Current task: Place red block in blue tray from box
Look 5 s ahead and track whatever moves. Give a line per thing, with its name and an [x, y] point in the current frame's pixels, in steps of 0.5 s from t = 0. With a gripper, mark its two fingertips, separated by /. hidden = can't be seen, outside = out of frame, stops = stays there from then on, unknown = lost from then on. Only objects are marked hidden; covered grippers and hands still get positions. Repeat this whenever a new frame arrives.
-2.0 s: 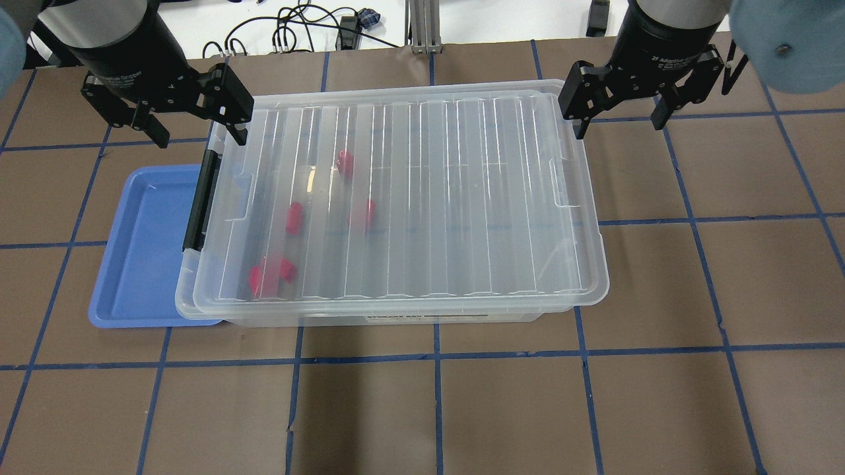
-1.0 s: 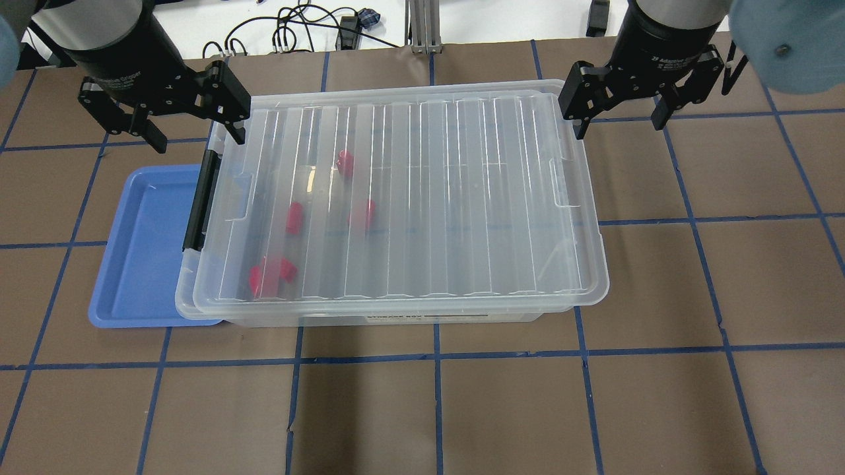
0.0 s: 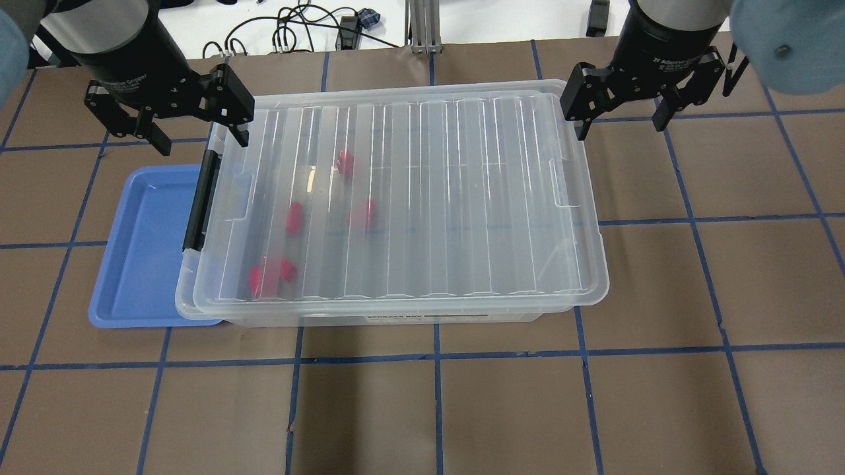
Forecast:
clear plastic box lid: [399, 197] [399, 197] [399, 197] [399, 197] [399, 197] [399, 197] [399, 197] [414, 198] [438, 197] [459, 195] [487, 194]
robot's left gripper: [172, 150]/[243, 141] [173, 149]/[244, 140] [173, 149]/[244, 140] [173, 149]/[244, 140] [173, 149]/[244, 140] [173, 149]/[244, 140] [171, 148]/[242, 140] [173, 147]/[243, 139] [177, 143]/[245, 135] [199, 167]/[262, 159] [221, 176]/[278, 173]
robot's right gripper: [581, 135]/[652, 127] [581, 137]/[652, 130] [576, 148]/[644, 141] [562, 170]/[622, 164] [563, 177]/[620, 171] [573, 178]/[631, 169] [576, 183]/[634, 174] [588, 186]/[646, 176] [613, 181]/[672, 174] [635, 178]/[696, 173] [661, 177]/[723, 172]

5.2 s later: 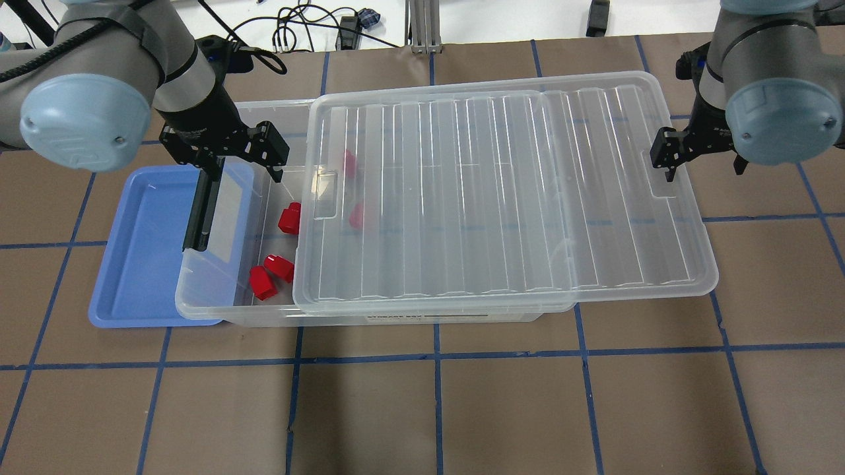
clear plastic box lid: [498, 194] [512, 193] [519, 193] stops
red block: [292, 219] [292, 219] [292, 219] [292, 219] [292, 219] [292, 219] [292, 219] [292, 219] [291, 217] [288, 208] [271, 185]
robot's left gripper: [221, 177]/[278, 177] [232, 188]/[285, 190] [245, 205]/[296, 205] [258, 208]/[306, 207] [265, 210]/[311, 209] [269, 215]/[313, 214] [272, 218]/[316, 217] [273, 220]/[313, 220] [284, 218]/[301, 218] [281, 209]/[298, 208] [271, 189]/[289, 188]
robot's right gripper: [670, 177]/[733, 171] [687, 176]/[752, 170] [695, 175]/[760, 170] [672, 142]/[738, 135] [607, 101]/[674, 97] [596, 105]/[666, 105] [605, 113]/[677, 111] stops

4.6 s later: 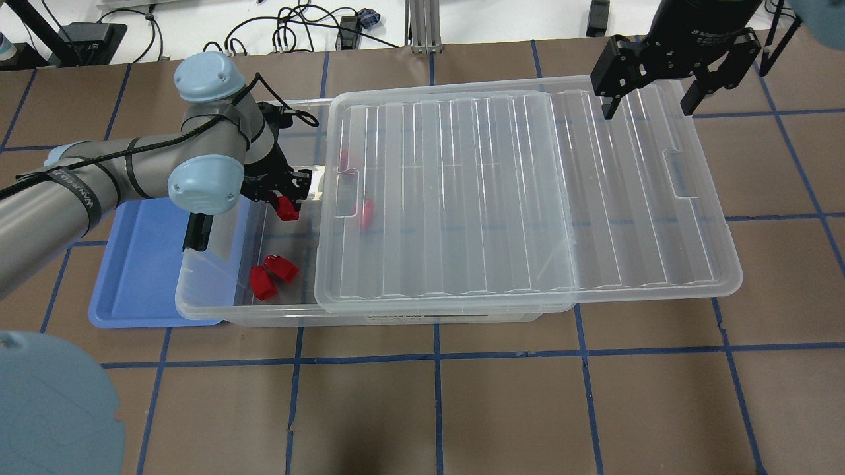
clear plastic box lid: [519, 193] [519, 193] [519, 193] [519, 193] [519, 193] [519, 193] [512, 193] [485, 193] [439, 195] [389, 198] [389, 198]
red block: [287, 206] [267, 179] [240, 178] [205, 196] [171, 215] [169, 231] stops
robot's left gripper: [280, 206]/[297, 205] [266, 182]/[284, 181] [211, 154]/[231, 152] [132, 173]/[150, 172] [147, 209]/[164, 209] [150, 222]/[173, 222] [104, 177]/[155, 175] [140, 127]/[203, 123] [193, 145]/[264, 141] [180, 153]/[253, 149] [175, 150]/[248, 145]
robot's right gripper: [608, 115]/[680, 112] [607, 116]/[680, 113] [609, 116]/[681, 113] [675, 112]/[749, 110] [776, 149]/[843, 142] [750, 188]/[809, 184] [713, 188]/[769, 184] [685, 192]/[740, 187] [628, 186]/[684, 182] [587, 181]/[643, 174] [604, 138]/[668, 128]

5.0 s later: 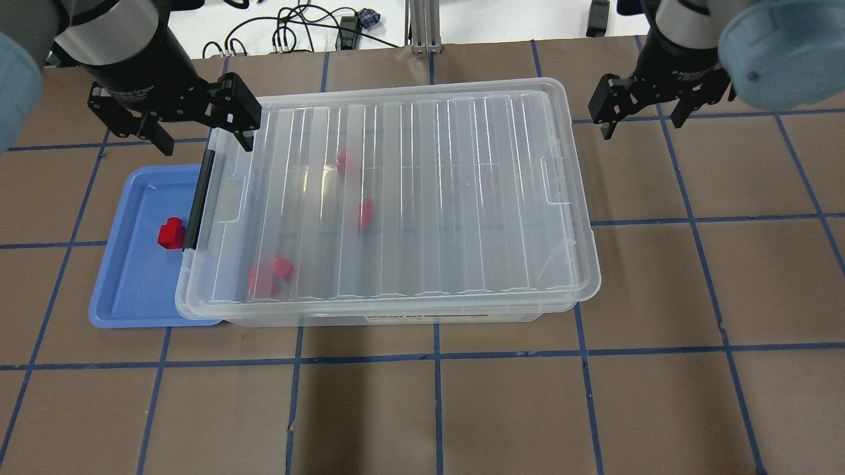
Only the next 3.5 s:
robot's left gripper: [175, 148]/[247, 143] [184, 123]/[252, 116] [195, 117]/[261, 109] [186, 113]/[254, 104] [185, 123]/[254, 115] [184, 127]/[253, 119] [187, 129]/[255, 122] [191, 130]/[259, 122]
robot's right gripper: [605, 134]/[670, 124] [587, 110]/[659, 104] [597, 102]/[670, 94] stops

